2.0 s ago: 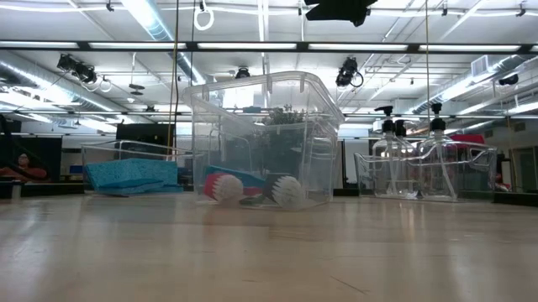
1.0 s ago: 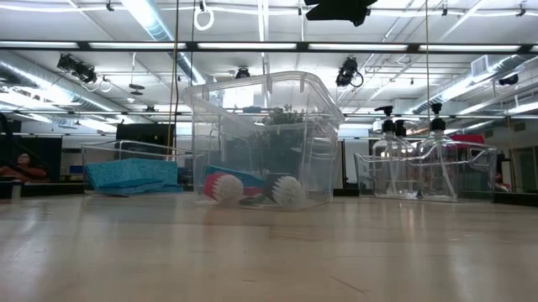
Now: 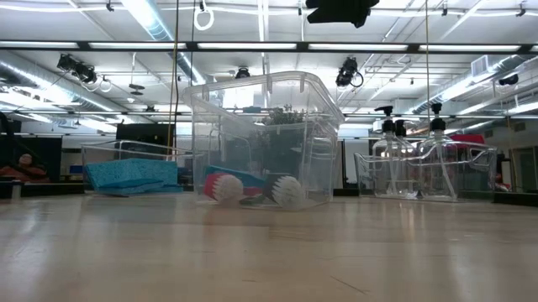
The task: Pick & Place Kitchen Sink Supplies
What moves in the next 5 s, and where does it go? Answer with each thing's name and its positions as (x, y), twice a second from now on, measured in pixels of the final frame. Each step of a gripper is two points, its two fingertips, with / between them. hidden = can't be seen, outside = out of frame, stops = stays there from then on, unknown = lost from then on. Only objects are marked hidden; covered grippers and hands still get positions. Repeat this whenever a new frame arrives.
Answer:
robot's right gripper: (307, 7)/(309, 20) (308, 8)/(309, 20) (307, 10)/(309, 23) (307, 11)/(309, 23) (306, 16)/(308, 28) (305, 19)/(307, 30) (305, 21)/(307, 32) (305, 26)/(308, 36) stops

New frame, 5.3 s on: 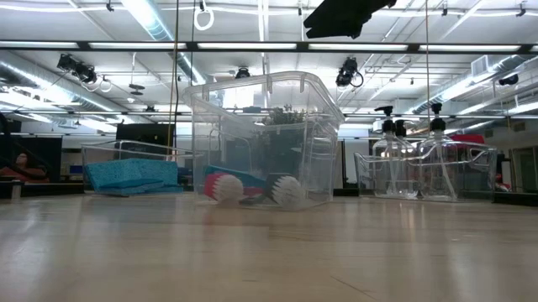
clear soap dispenser with black pump: hidden hidden (100, 34) (213, 8) (261, 17) (283, 42) (293, 54) (297, 62) (301, 65) stops
robot's left gripper: outside outside outside outside outside (237, 5)/outside (249, 16)/(252, 8) (255, 24)/(258, 17) (262, 27)/(265, 20) stops
robot's right gripper: (305, 26)/(308, 36) (305, 26)/(308, 36) (312, 9)/(314, 20) outside outside outside outside/(296, 10) (280, 3)/(279, 28) (269, 24)/(270, 44) (266, 29)/(267, 47) (266, 33)/(267, 42)

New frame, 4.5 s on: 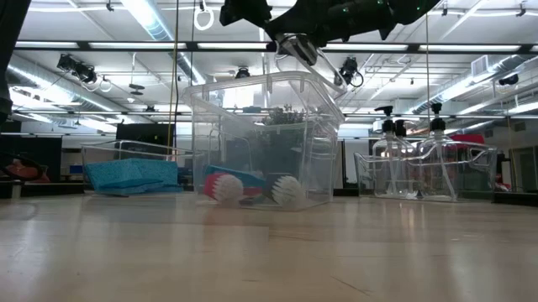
clear soap dispenser with black pump: (304, 66) (302, 65) (300, 64) (316, 49) (351, 26) (406, 26) (442, 40) (452, 58) (440, 79) (428, 100) (433, 107)
robot's left gripper: (264, 27)/(267, 20) (264, 27)/(267, 20) (262, 29)/(268, 16) (242, 28)/outside (231, 12)/outside (231, 9)/outside (233, 9)/outside (239, 7)/outside (237, 10)/outside (237, 10)/outside (236, 12)/outside
robot's right gripper: (266, 29)/(267, 47) (266, 33)/(267, 42) (266, 34)/(267, 43) (271, 16)/(271, 26) outside outside (391, 22)/(393, 26) (407, 49)/(410, 53) (395, 51)/(400, 55) (405, 62)/(414, 65) (412, 72)/(421, 74)

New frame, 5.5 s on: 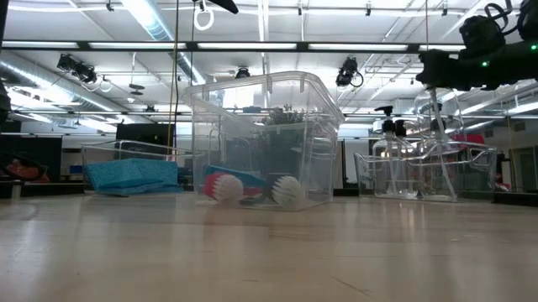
clear soap dispenser with black pump: (438, 113) (436, 127) (433, 140) (442, 151) stops
robot's left gripper: (236, 12)/outside (236, 12)/outside (236, 12)/outside (237, 11)/outside (236, 11)/outside (235, 4)/outside outside outside outside outside outside
robot's right gripper: (416, 76)/(425, 78) (409, 78)/(417, 81) (406, 85)/(417, 88) (406, 88)/(421, 92) (408, 60)/(423, 66) (392, 31)/(403, 40) outside/(384, 7) outside/(369, 0) outside/(367, 1) outside/(364, 5) outside/(364, 6)

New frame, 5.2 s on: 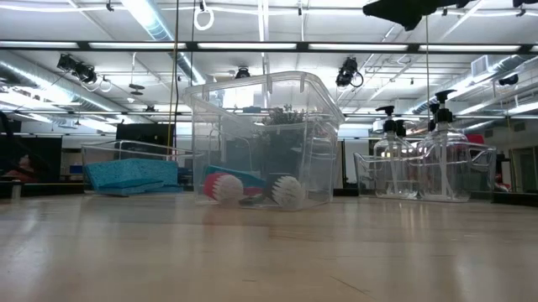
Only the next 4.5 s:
yellow dish brush: hidden hidden hidden hidden hidden hidden hidden hidden (113, 5) (196, 7)
robot's left gripper: outside outside outside outside outside outside outside outside (122, 9)/(119, 4) (211, 21)/(211, 19)
robot's right gripper: outside/(364, 9) outside outside outside outside outside outside/(427, 4) (425, 3)/(422, 7) (425, 3)/(422, 7) (422, 7)/(419, 10)

